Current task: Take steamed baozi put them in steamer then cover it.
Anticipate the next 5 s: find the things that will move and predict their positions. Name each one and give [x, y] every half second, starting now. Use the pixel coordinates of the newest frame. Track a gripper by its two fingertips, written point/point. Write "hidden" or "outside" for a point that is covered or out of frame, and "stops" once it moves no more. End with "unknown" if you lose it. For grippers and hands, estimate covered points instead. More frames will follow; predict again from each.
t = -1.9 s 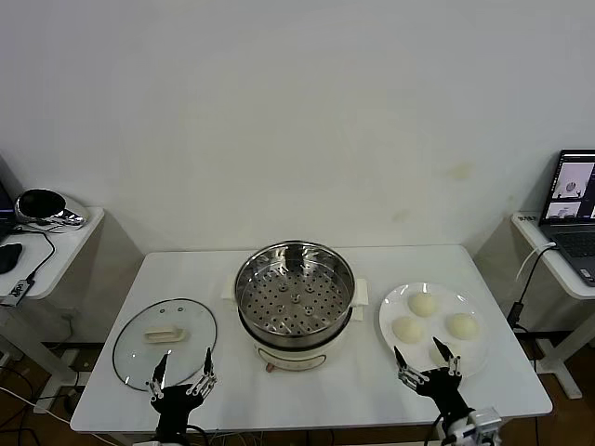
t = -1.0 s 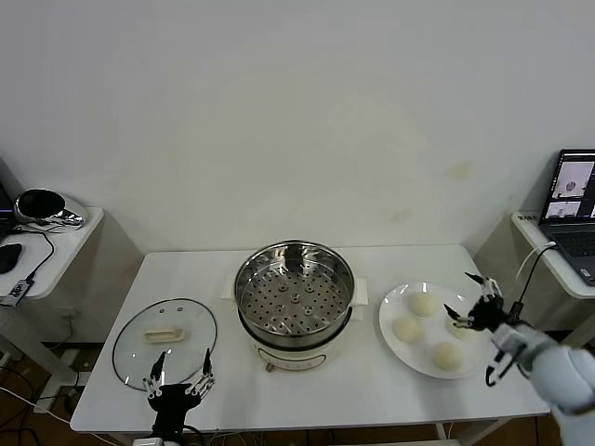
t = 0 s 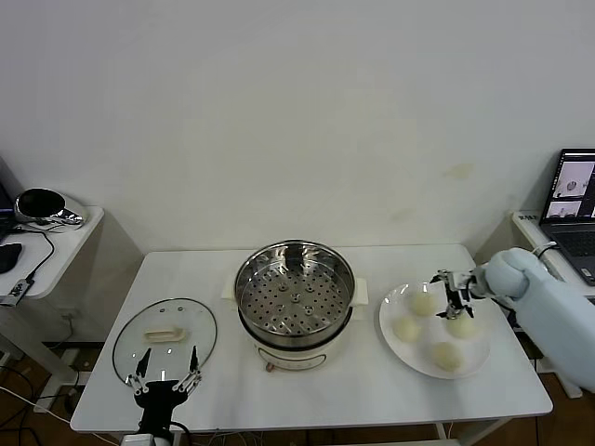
white baozi: [423, 304] [423, 304] [423, 304] [416, 277] [402, 256] [359, 261] [317, 265] [292, 269] stops
robot's left gripper: [146, 330]/[191, 328] [141, 329]/[186, 327] [139, 330]/[185, 328] [139, 330]/[185, 328] [140, 329]/[186, 327] [133, 324]/[179, 321] [124, 322]/[172, 318] [122, 323]/[170, 319] [120, 318]/[168, 313] [121, 311]/[169, 307] [121, 312]/[168, 308]
robot's right gripper: [425, 273]/[432, 304] [420, 277]/[428, 307] [420, 281]/[426, 304] [418, 262]/[425, 283] [376, 208]/[386, 231] [297, 218]/[315, 238] [279, 251]/[302, 263] [276, 257]/[304, 265] [284, 238]/[315, 254] [366, 230]/[387, 261] [413, 268]/[429, 302]

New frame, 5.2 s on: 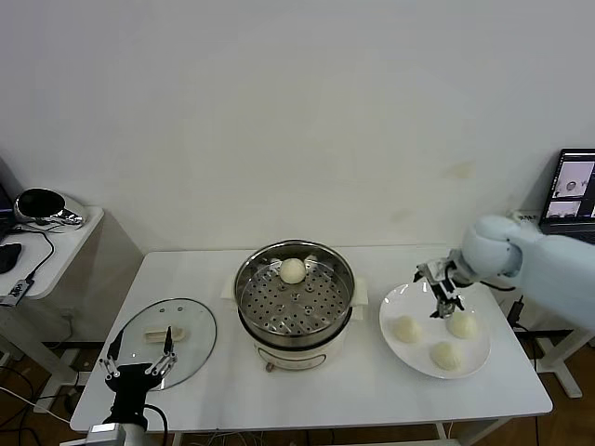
white baozi: [407, 329] [407, 329] [407, 329] [409, 323] [389, 287] [350, 253] [312, 271] [274, 288] [260, 295] stops
robot's left gripper: [118, 312]/[166, 308] [115, 312]/[164, 308] [114, 313]/[162, 309] [114, 311]/[162, 306] [118, 305]/[167, 301] [114, 302]/[163, 298] [112, 302]/[161, 297] [110, 301]/[159, 296] [115, 300]/[164, 295] [123, 301]/[170, 297] [128, 307]/[175, 304]
robot's right gripper: [415, 280]/[429, 314] [406, 301]/[418, 334] [406, 306]/[415, 333] [410, 304]/[416, 323] [401, 249]/[407, 271] [324, 235]/[329, 258] [276, 260]/[280, 283] [259, 276]/[261, 300] [285, 245]/[292, 279] [372, 248]/[386, 282] [428, 284]/[444, 320]

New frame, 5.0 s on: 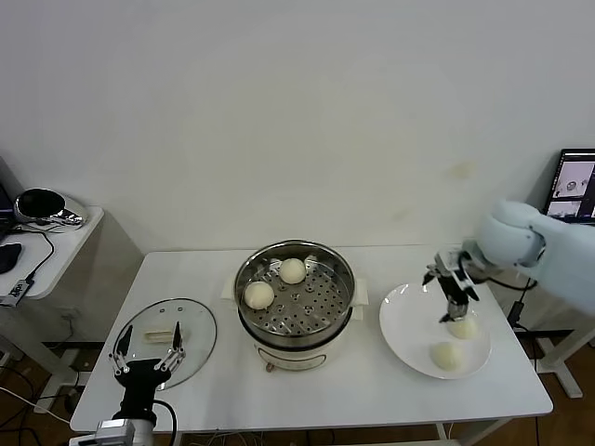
white baozi: [446, 355] [446, 355] [446, 355] [446, 355] [439, 331] [427, 290] [372, 261] [324, 272] [300, 305] [294, 316] [294, 317]
robot's left gripper: [128, 307]/[175, 304] [125, 311]/[172, 308] [124, 312]/[171, 308] [124, 312]/[171, 309] [123, 311]/[171, 307] [123, 309]/[171, 305] [122, 307]/[170, 303] [112, 305]/[162, 300] [109, 306]/[159, 300] [109, 306]/[159, 300] [114, 300]/[163, 296]
robot's right gripper: [428, 284]/[444, 320] [443, 317]/[461, 354] [445, 330]/[462, 366] [443, 336]/[456, 364] [448, 330]/[457, 352] [432, 272]/[440, 294] [353, 229]/[366, 250] [293, 269]/[313, 284] [286, 300]/[310, 306] [279, 305]/[314, 313] [308, 268]/[343, 284]

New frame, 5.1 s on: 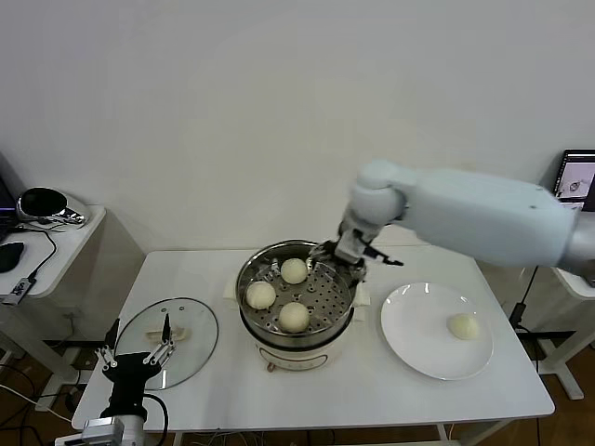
white baozi: [462, 325] [462, 325] [462, 325] [462, 325] [462, 325] [462, 325] [460, 285] [388, 266] [326, 257] [319, 281] [320, 288]
robot's right gripper: [322, 257]/[355, 278] [419, 245]/[439, 278] [464, 279]/[479, 312] [471, 297]/[483, 329] [462, 301]/[470, 329] [462, 303]/[469, 324] [453, 260]/[459, 282] [379, 223]/[383, 247] [318, 241]/[321, 265] [315, 264]/[319, 288] [316, 261]/[322, 292]

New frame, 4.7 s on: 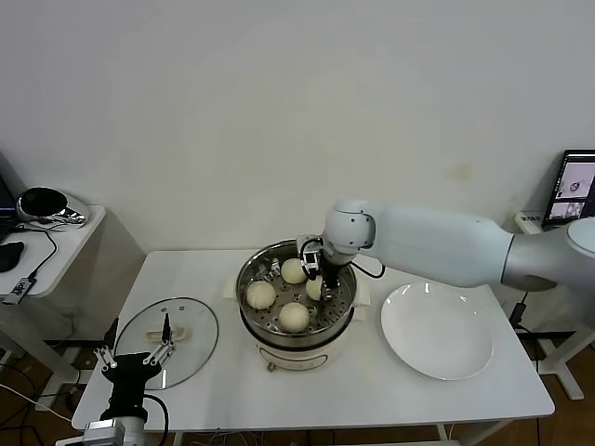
glass lid with cream handle: [165, 344] [165, 344] [165, 344] [165, 344] [165, 344] [165, 344] [165, 344] [165, 342] [157, 332] [148, 321] [139, 309]
robot's left gripper: [113, 299]/[163, 295] [112, 299]/[161, 295] [111, 303]/[160, 298] [98, 306]/[146, 310] [116, 318]/[140, 339] [142, 302]/[153, 326] [150, 285]/[158, 309] [155, 285]/[159, 299] [155, 291]/[156, 294] [137, 280]/[138, 283] [121, 253]/[123, 255]
robot's right gripper: [317, 268]/[321, 291] [317, 252]/[323, 285] [316, 219]/[308, 255] [368, 200]/[337, 227] [513, 274]/[469, 277] [561, 313]/[511, 309] [573, 326]/[521, 319] [572, 330]/[520, 323] [568, 333]/[516, 326] [563, 330]/[511, 325] [545, 326]/[495, 324]

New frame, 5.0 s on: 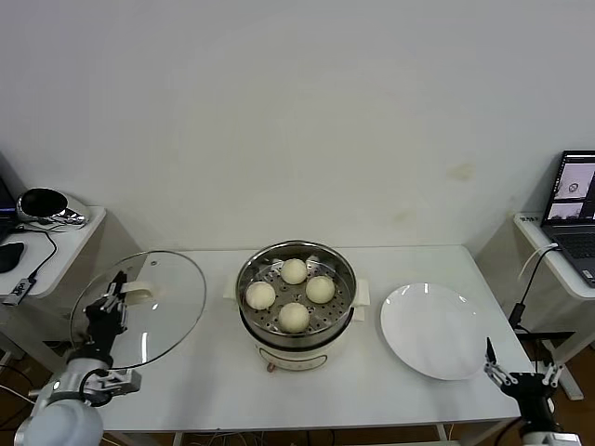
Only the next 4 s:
glass lid with cream handle: [139, 309] [190, 299] [242, 288] [277, 284] [292, 286] stops
robot's left gripper: [121, 253]/[123, 255] [180, 237]/[182, 240] [235, 230]/[236, 232] [272, 227]/[273, 229] [288, 232]/[288, 234] [293, 234]/[294, 237] [290, 232]/[294, 248] [259, 250]/[282, 278] [185, 300]/[230, 311]
robot's right gripper: [545, 326]/[495, 324] [519, 325]/[471, 327] [505, 327]/[458, 330] [503, 330]/[457, 334] [504, 332]/[457, 336] [503, 332]/[457, 336] [502, 333]/[456, 337] [496, 334]/[451, 339] [469, 340]/[428, 348]

